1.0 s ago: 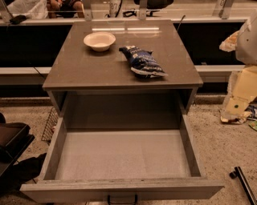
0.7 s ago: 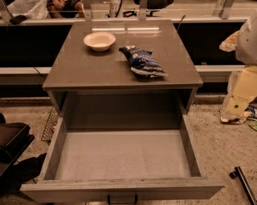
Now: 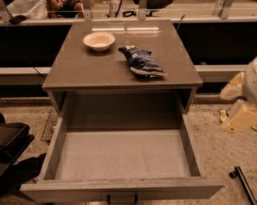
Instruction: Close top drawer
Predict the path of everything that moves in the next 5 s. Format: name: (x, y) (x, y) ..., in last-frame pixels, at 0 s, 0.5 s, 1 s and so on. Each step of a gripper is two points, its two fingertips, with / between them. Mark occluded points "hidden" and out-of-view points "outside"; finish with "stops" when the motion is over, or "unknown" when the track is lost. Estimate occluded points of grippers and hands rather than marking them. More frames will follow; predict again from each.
gray wooden drawer with black handle: (122, 147) (122, 147) (122, 147) (122, 147) (122, 147) (122, 147) (122, 147) (122, 147) (122, 147) (122, 142) (122, 142)
robot gripper with yellow fingers: (220, 96)/(225, 99) (219, 147)/(222, 154) (221, 184)/(223, 189) (222, 203)/(226, 203) outside outside outside outside (141, 193)/(139, 203) (132, 184)/(131, 195) (131, 182)/(130, 194)

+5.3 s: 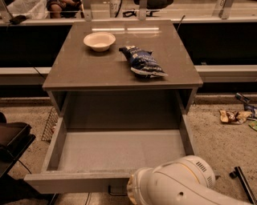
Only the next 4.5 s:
gray wooden drawer with black handle: (122, 141) (122, 134) (122, 126) (122, 116) (121, 111) (121, 108) (121, 106) (121, 105) (121, 103) (121, 102)
robot gripper with yellow fingers: (130, 180)/(129, 193) (130, 169)/(130, 182) (131, 159)/(131, 171) (129, 146)/(130, 158) (127, 134)/(128, 145) (126, 125)/(127, 135) (127, 121)/(128, 132) (129, 119)/(129, 129) (131, 117)/(131, 127) (131, 116)/(131, 126)

